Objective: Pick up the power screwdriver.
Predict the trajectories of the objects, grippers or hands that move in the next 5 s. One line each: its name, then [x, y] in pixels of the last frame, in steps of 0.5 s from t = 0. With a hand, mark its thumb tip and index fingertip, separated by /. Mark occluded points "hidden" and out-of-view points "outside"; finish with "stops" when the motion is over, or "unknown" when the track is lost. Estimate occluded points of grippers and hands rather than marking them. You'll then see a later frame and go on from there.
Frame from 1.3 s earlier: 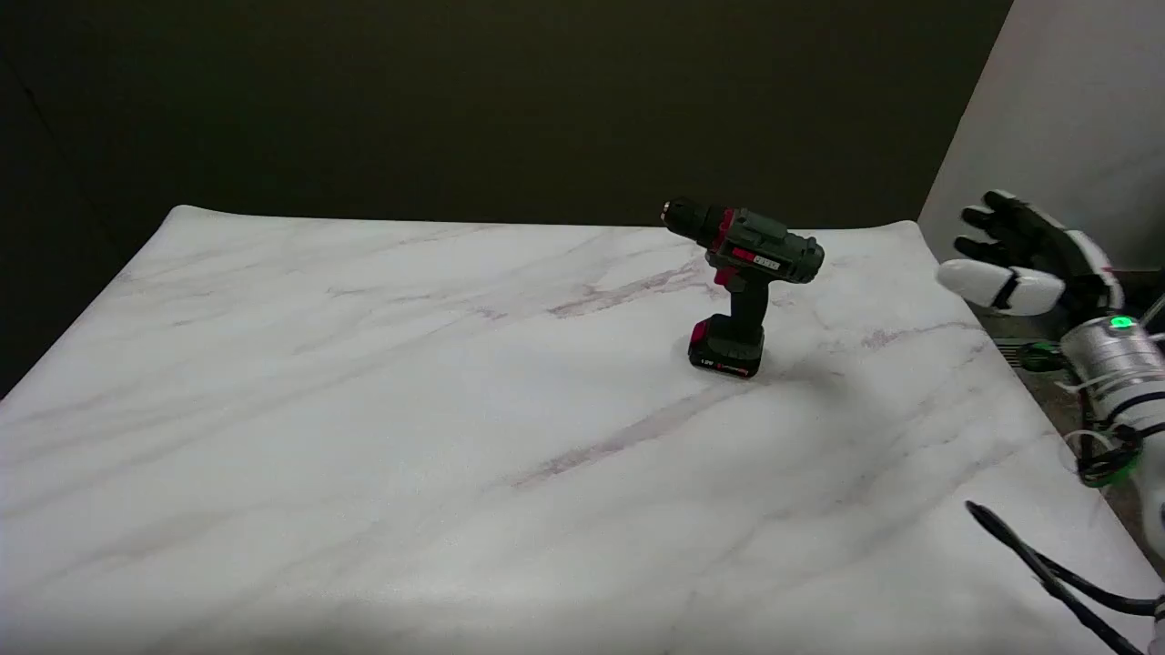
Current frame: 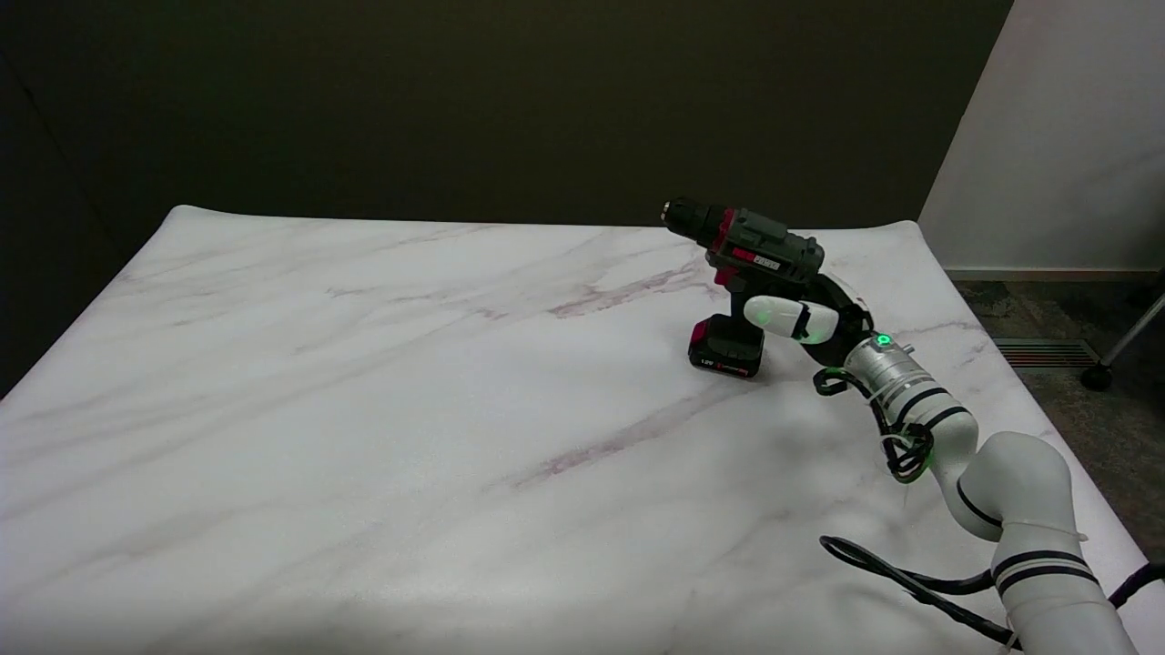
five-fingered robot hand: [748, 307]/[764, 255] [730, 309]/[749, 257] [722, 309]/[741, 259] [721, 308]/[739, 261] [722, 306]/[738, 261] [725, 298]/[740, 255] [724, 291]/[737, 252] [717, 289]/[721, 260] [704, 289]/[706, 271] [710, 288]/[714, 277] [715, 287]/[721, 284]

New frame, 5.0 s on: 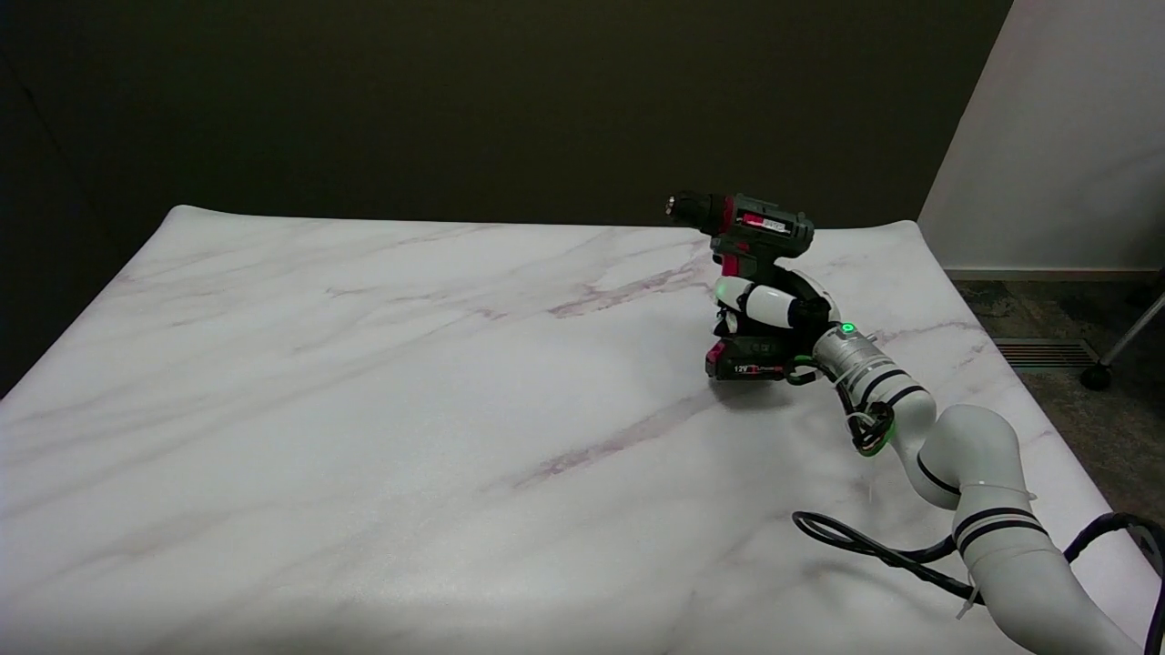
black and red power screwdriver: [748, 284] [752, 286] [754, 287] [756, 287] [759, 287] [774, 242] [788, 226] [798, 220] stops
five-fingered robot hand: [715, 287]/[721, 284] [715, 289]/[724, 294] [715, 289]/[728, 302] [716, 289]/[731, 306] [728, 287]/[735, 311] [740, 242]/[746, 267] [744, 218]/[758, 250] [749, 207]/[766, 245] [755, 202]/[769, 242] [782, 194]/[772, 228] [815, 186]/[775, 211]

